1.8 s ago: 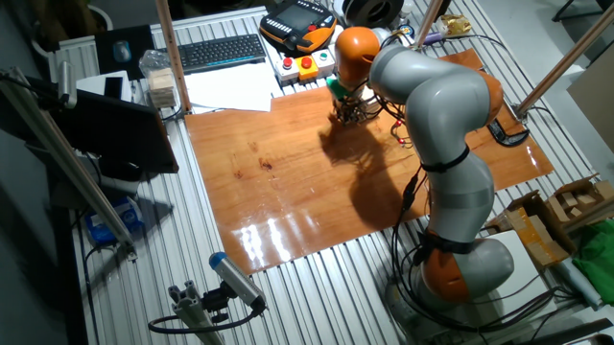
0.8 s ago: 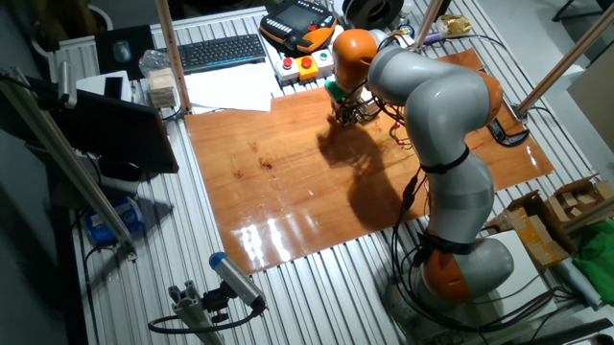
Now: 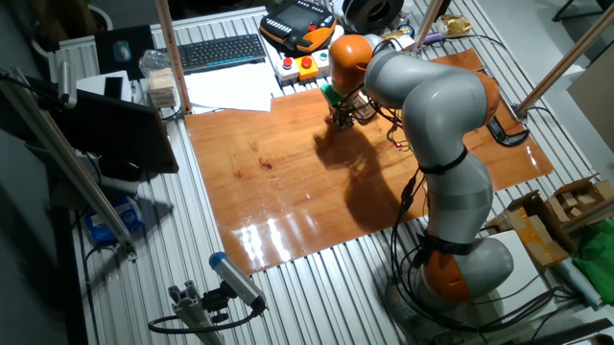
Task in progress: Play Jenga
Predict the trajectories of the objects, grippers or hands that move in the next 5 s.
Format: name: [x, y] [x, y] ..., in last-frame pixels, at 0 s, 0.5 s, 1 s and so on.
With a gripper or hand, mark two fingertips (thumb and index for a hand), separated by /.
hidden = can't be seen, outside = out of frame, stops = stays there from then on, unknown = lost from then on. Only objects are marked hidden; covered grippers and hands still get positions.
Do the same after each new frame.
human hand: outside outside outside outside outside outside [228, 4]/[229, 10] [228, 4]/[230, 10] [224, 3]/[228, 10] [219, 4]/[220, 11] [220, 14]/[219, 23]
gripper: [335, 122]/[338, 127] [335, 122]/[338, 128] [335, 123]/[338, 128] [334, 119]/[340, 130] [345, 118]/[349, 123] [352, 120]/[352, 120] [351, 123]/[351, 123] [351, 123]/[351, 123] [351, 123]/[351, 123] [358, 121]/[358, 121] [360, 117]/[360, 117]

